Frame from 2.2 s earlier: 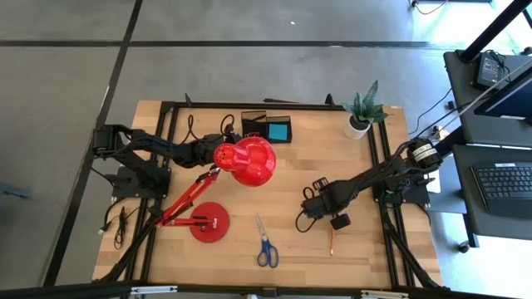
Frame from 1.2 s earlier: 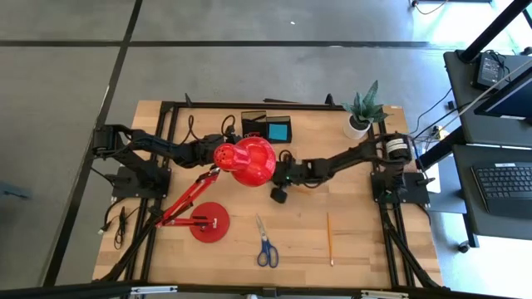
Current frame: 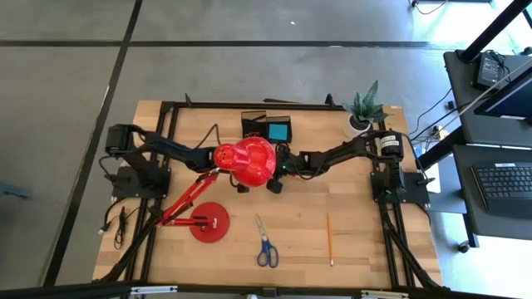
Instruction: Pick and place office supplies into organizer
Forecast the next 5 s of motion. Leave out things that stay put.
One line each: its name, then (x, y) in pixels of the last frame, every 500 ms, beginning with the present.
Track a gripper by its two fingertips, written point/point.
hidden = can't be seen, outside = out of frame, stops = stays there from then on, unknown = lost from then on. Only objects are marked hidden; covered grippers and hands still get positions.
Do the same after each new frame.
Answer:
robot's right gripper: (264, 168)/(264, 168) (264, 170)/(264, 169) (264, 170)/(264, 169) (263, 169)/(263, 169) (263, 170)/(263, 170) (276, 175)/(276, 175) (283, 175)/(283, 175) (291, 170)/(291, 170) (300, 167)/(301, 167) stops

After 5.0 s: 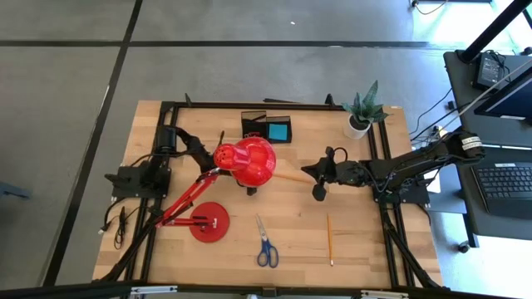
orange pencil: (283, 176) (283, 176) (282, 176) (278, 174) hidden hidden hidden (241, 123) (241, 122) (238, 120) (238, 118)
robot's left gripper: (268, 173)/(268, 178) (269, 175)/(269, 179) (269, 175)/(269, 177) (269, 177)/(269, 177) (268, 176)/(268, 176) (263, 165)/(263, 165) (249, 145)/(249, 145) (239, 128)/(239, 128) (226, 122)/(226, 122) (222, 119)/(222, 119) (220, 119)/(220, 119)

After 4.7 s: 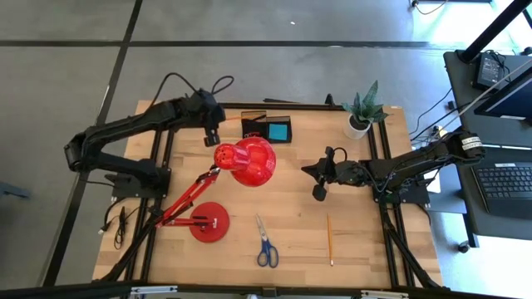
orange pencil: (237, 119) (239, 118) (240, 117) (242, 117) (244, 117) (246, 117) stops
robot's left gripper: (222, 119)/(222, 120) (221, 121)/(221, 121) (225, 119)/(225, 120) (228, 118)/(228, 118) (229, 118)/(229, 118) (232, 118)/(232, 118) (236, 115)/(236, 116) (237, 112)/(237, 118) (247, 114)/(247, 120) (247, 121)/(247, 127) (232, 131)/(232, 138)

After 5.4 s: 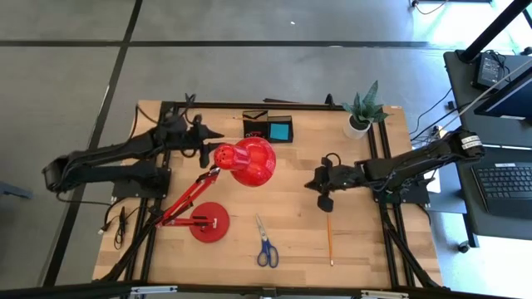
robot's right gripper: (304, 185)/(304, 185) (320, 205)/(320, 204) (319, 209)/(318, 208) (320, 205)/(319, 201) (317, 208)/(314, 200) (324, 213)/(317, 202) (330, 216)/(321, 209) (335, 220)/(324, 215) stops

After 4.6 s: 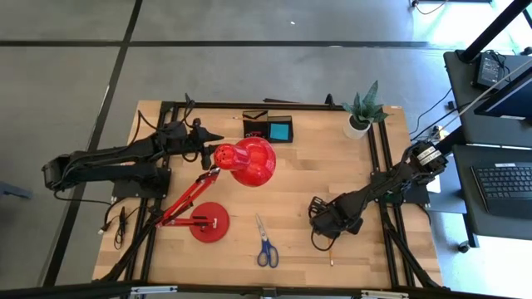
orange pencil: (330, 239) (329, 239) (323, 234) (303, 215) (280, 183) hidden hidden hidden hidden hidden hidden
robot's left gripper: (224, 138)/(226, 144) (224, 138)/(226, 144) (224, 138)/(226, 144) (224, 138)/(226, 144) (225, 142)/(227, 148) (240, 162)/(239, 169) (244, 168)/(244, 174) stops
robot's right gripper: (334, 221)/(324, 216) (332, 220)/(325, 217) (329, 219)/(327, 218) (316, 214)/(315, 213) (296, 185)/(296, 185) (286, 177)/(286, 177) stops

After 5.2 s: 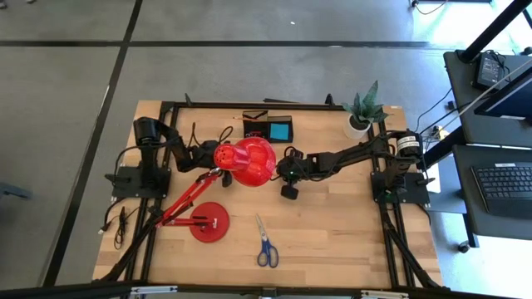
robot's left gripper: (243, 167)/(243, 171) (243, 167)/(243, 171) (243, 169)/(243, 171) (243, 171)/(243, 172) (243, 172)/(243, 172) (243, 173)/(243, 173) (241, 171)/(241, 171) (240, 159)/(240, 159) (235, 141)/(235, 141) (223, 119)/(223, 119) (222, 117)/(222, 117)
robot's right gripper: (283, 177)/(283, 177) (283, 177)/(283, 177) (283, 178)/(283, 177) (282, 177)/(282, 177) (282, 176)/(283, 170) (286, 178)/(288, 172) (286, 178)/(288, 172) (293, 175)/(295, 169) (298, 171)/(300, 165) stops

